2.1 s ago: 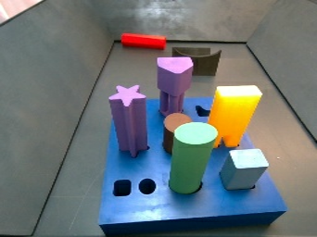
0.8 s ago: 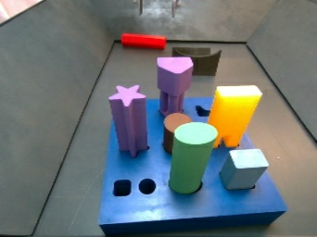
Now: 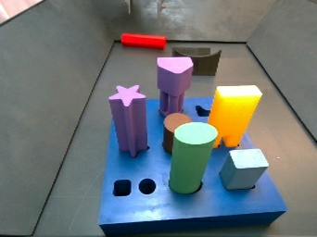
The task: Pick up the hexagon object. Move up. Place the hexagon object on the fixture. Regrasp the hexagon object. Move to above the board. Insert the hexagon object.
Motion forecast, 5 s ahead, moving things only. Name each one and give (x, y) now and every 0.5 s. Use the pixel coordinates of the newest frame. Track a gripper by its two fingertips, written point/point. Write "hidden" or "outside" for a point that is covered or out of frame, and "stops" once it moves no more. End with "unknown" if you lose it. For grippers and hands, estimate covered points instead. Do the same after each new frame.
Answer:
gripper: (159, 17)/(134, 14) (155, 21)/(134, 16) (157, 27)/(141, 20) (160, 39)/(149, 30) (157, 44)/(152, 35) (156, 49)/(157, 39) (158, 51)/(162, 42) (154, 55)/(158, 45) (154, 52)/(156, 47) stops

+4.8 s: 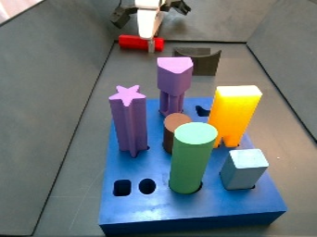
red hexagon peg: (141, 43) (142, 36) (141, 24) (141, 15) hidden hidden hidden (155, 1) (170, 3) (190, 1) (196, 1)
gripper: (153, 52)/(154, 48) (153, 44)/(155, 40) (154, 33)/(155, 29) (154, 21)/(156, 18) (154, 7)/(156, 4) outside outside outside (198, 0)/outside (205, 2)/(190, 4) (207, 2)/(192, 4)

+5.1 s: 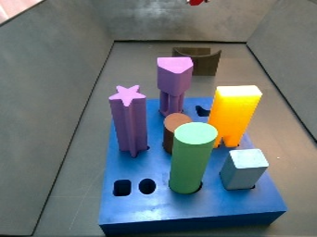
red hexagon peg: (196, 1) (196, 2) (198, 17) (197, 34) (194, 45) stops
gripper: (206, 2)/(192, 3) (205, 7)/(191, 7) (203, 31)/(189, 31) (202, 50)/(190, 50) (210, 54)/(183, 54) (214, 39)/(185, 38) (218, 22)/(187, 20) (228, 2)/outside outside outside outside

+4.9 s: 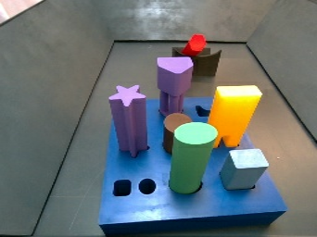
gripper: outside outside outside outside outside outside outside outside outside (223, 3)/(187, 0) (219, 24)/(186, 23)

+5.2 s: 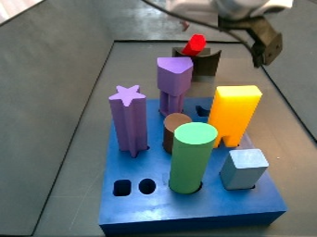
red hexagon peg: (194, 45) (197, 46) (201, 36) (205, 17) (203, 4) (195, 0) hidden hidden hidden (149, 9) (142, 20)
gripper: (219, 31)/(186, 31) (216, 47)/(185, 46) (209, 37)/(195, 37) (213, 16)/(198, 16) outside outside outside outside outside outside outside

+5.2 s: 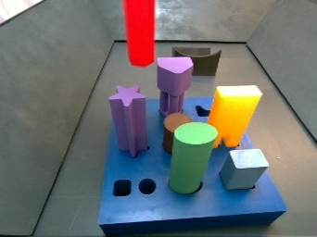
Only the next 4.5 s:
red hexagon peg: (140, 24) (130, 41) (127, 59) (126, 69) (127, 72) (130, 73) (131, 73) (131, 73) (130, 73) (127, 76)
gripper: outside (142, 12)/(115, 11) (141, 46)/(117, 45) (140, 56)/(116, 53) (141, 57)/(118, 54) (146, 57)/(124, 54) (146, 57)/(123, 54) (146, 57)/(123, 54) (145, 56)/(122, 53) (141, 62)/(119, 59)

